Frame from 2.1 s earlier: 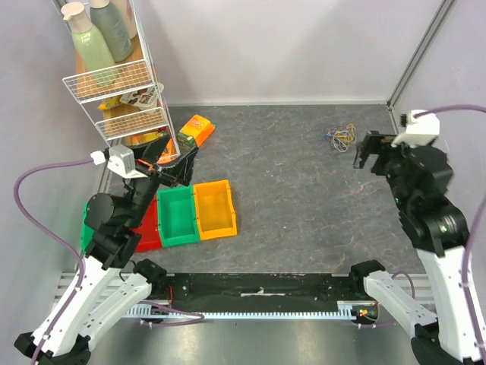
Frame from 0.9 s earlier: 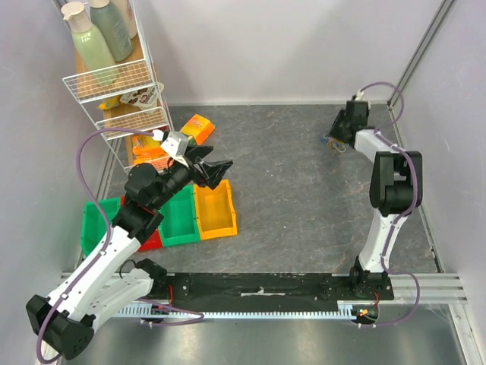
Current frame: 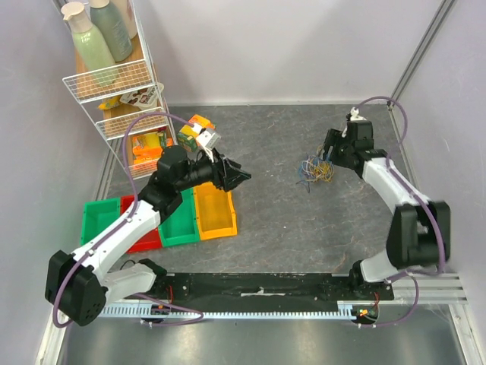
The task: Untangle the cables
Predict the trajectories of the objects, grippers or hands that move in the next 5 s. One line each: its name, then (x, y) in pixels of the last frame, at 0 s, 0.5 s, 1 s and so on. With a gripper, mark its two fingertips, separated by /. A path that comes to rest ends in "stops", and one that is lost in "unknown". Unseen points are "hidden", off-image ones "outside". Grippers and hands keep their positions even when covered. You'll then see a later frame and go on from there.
white cable: (314, 167) (294, 181) (291, 204) (289, 209) (279, 204) (252, 187) (205, 184) (197, 188) (227, 187) (217, 195) (216, 188)
dark purple cable: (308, 176) (290, 187) (285, 217) (280, 222) (282, 221) (288, 219) (290, 215) (288, 212) (288, 212) hidden hidden
yellow cable: (322, 169) (303, 188) (299, 209) (295, 213) (297, 215) (305, 213) (311, 211) (312, 212) (312, 213) (313, 211) (315, 209)
blue cable: (312, 167) (293, 182) (292, 204) (289, 207) (291, 206) (298, 204) (304, 203) (307, 203) stops
robot's left gripper: (242, 166)/(250, 175) (252, 175)/(259, 182) (267, 199)/(276, 206) (275, 205)/(282, 209) (272, 198)/(272, 198) (238, 182)/(238, 182) (156, 158)/(156, 158) (205, 159)/(205, 159) (228, 160)/(228, 160) (220, 162)/(220, 162) (220, 159)/(220, 159)
robot's right gripper: (320, 156)/(339, 160) (308, 182)/(308, 182) (303, 204)/(303, 204) (299, 208)/(299, 208) (300, 208)/(301, 208) (309, 207)/(318, 207) (337, 191)/(350, 194) (274, 193)/(289, 179) (254, 200)/(261, 180) (221, 231)/(226, 209) (218, 217)/(221, 209)

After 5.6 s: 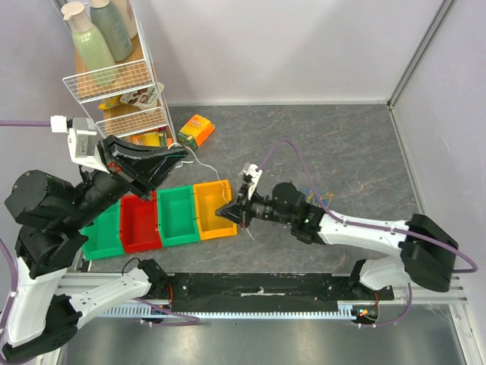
white cable: (215, 179) (213, 186) (212, 192) (211, 199) (216, 207) (216, 206) (216, 205) (216, 206) stops
robot's left gripper: (189, 147)/(189, 147) (203, 155)/(203, 155) (205, 170)/(205, 170) (205, 174)/(205, 174) (210, 195)/(210, 195) (220, 204)/(220, 204) (217, 195)/(217, 195) (219, 212)/(219, 212) (217, 205)/(217, 205) (209, 198)/(222, 194) (217, 198)/(231, 195)
robot's right gripper: (216, 211)/(216, 211) (195, 201)/(195, 201) (205, 203)/(207, 202) (221, 211)/(232, 202) (263, 203)/(280, 194) (282, 213)/(300, 205) (281, 219)/(299, 211) (277, 220)/(295, 211) (280, 217)/(298, 209) (294, 205)/(317, 203) (307, 201)/(329, 202)

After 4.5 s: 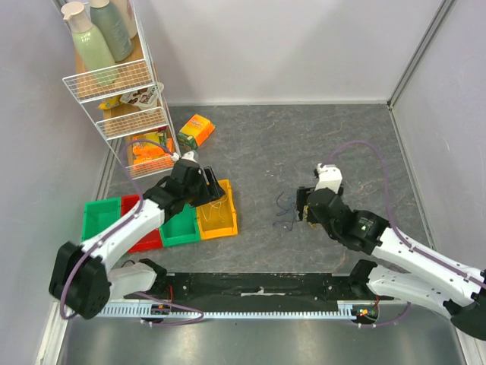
dark purple cable: (288, 212) (288, 212) (288, 212) (288, 212) (288, 212) (288, 212) (288, 212) (299, 181) (270, 155) (187, 160) (217, 177)
yellow cable: (314, 211) (312, 213) (313, 212) (313, 209) (312, 204) (313, 204) (314, 204) (317, 201) (333, 190) (344, 182) hidden
blue cable: (305, 200) (305, 200) (305, 200) (305, 200) (305, 200) (306, 200) (307, 201) (309, 201) (324, 195) (335, 189) (331, 189)
robot's left gripper: (208, 198)/(223, 193) (222, 200)/(234, 198) (276, 221)/(292, 232) (272, 202)/(287, 205) (296, 187)/(305, 189) (298, 189)/(305, 190) (305, 190)/(305, 190) (293, 143)/(293, 143) (229, 100)/(229, 100) (174, 111)/(174, 111) (212, 122)/(212, 122)
robot's right gripper: (298, 204)/(321, 202) (306, 201)/(328, 203) (302, 219)/(321, 220) (309, 223)/(309, 223) (308, 221)/(308, 221) (308, 221)/(308, 221) (310, 222)/(310, 222) (315, 221)/(315, 221) (338, 210)/(338, 210) (349, 198)/(353, 200) (315, 179)/(338, 181)

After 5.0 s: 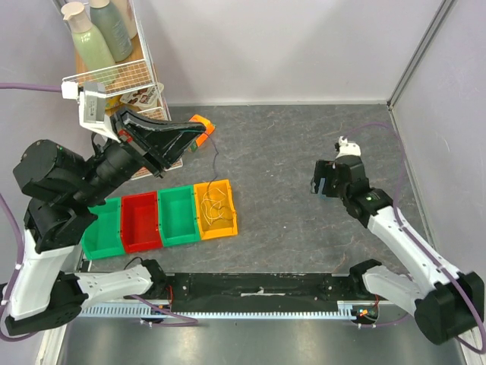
dark purple cable: (212, 173) (253, 195) (272, 220) (264, 239) (264, 240) (263, 240) (227, 221) (173, 194) (162, 211) (122, 222) (174, 213)
robot's left gripper: (208, 123)/(208, 123) (256, 120)/(256, 120) (247, 183)/(247, 183) (243, 194)/(243, 194) (243, 197)/(243, 197) (244, 197)/(244, 197) (164, 161)/(164, 161) (28, 174)/(28, 174) (93, 157)/(93, 157) (94, 162)/(94, 162) (158, 163)/(158, 163)
robot's right gripper: (314, 182)/(337, 183) (315, 184)/(337, 186) (308, 211)/(326, 217) (300, 216)/(314, 226) (303, 224)/(311, 227) (288, 236)/(295, 234) (303, 220)/(303, 220) (315, 207)/(315, 207) (271, 212)/(271, 212) (167, 195)/(167, 195) (180, 203)/(180, 203)

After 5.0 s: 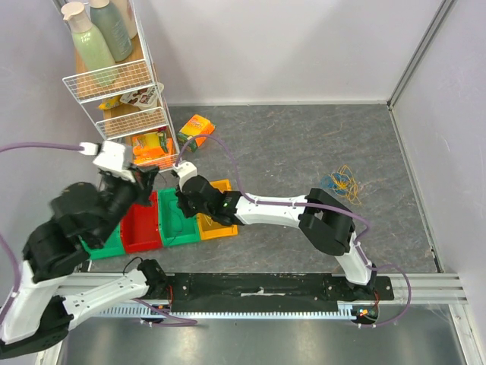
dark purple cable: (174, 213) (178, 213) (178, 213) (178, 204) (179, 204) (180, 207) (179, 212) (179, 214) (181, 218) stops
robot's left gripper: (160, 165)/(160, 165) (169, 144)/(169, 144) (160, 150)/(160, 150) (163, 123)/(163, 123) (176, 118)/(176, 118) (182, 145)/(182, 145) (155, 170)/(155, 170) (147, 173)/(147, 173) (171, 197)/(171, 197) (166, 205)/(186, 194) (178, 182)/(198, 174)
robot's right gripper: (180, 203)/(180, 203) (187, 206)/(187, 206) (187, 211)/(187, 211) (185, 206)/(198, 199) (244, 203)/(260, 195) (268, 212)/(284, 205) (278, 220)/(292, 214) (280, 222)/(295, 216) (279, 224)/(294, 217) (280, 223)/(294, 217) (289, 203)/(306, 201)

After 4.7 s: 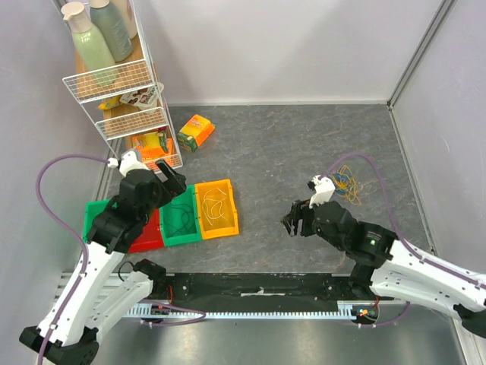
yellow cable: (346, 184) hidden (338, 187) (302, 209) (289, 218) (287, 219) (286, 219) (286, 218) (286, 221) (285, 222) (289, 215)
blue cable: (335, 183) (332, 186) (323, 190) (289, 208) (275, 215) (276, 214) (275, 214) (275, 214) (285, 224) (284, 227) (288, 223)
robot's left gripper: (162, 189)/(183, 177) (218, 172)/(234, 169) (249, 169)/(257, 169) (262, 183)/(268, 184) (273, 202)/(278, 204) (276, 211)/(281, 213) (276, 210)/(281, 212) (277, 210)/(283, 213) (275, 221)/(280, 222) (282, 220)/(287, 221) (285, 215)/(285, 215)
robot's right gripper: (282, 218)/(299, 213) (327, 184)/(343, 189) (327, 191)/(327, 191) (285, 220)/(285, 220) (297, 205)/(310, 206) (286, 219)/(292, 219) (282, 219)/(286, 219) (285, 220)/(285, 220) (286, 214)/(286, 214) (284, 207)/(284, 207) (290, 206)/(290, 206)

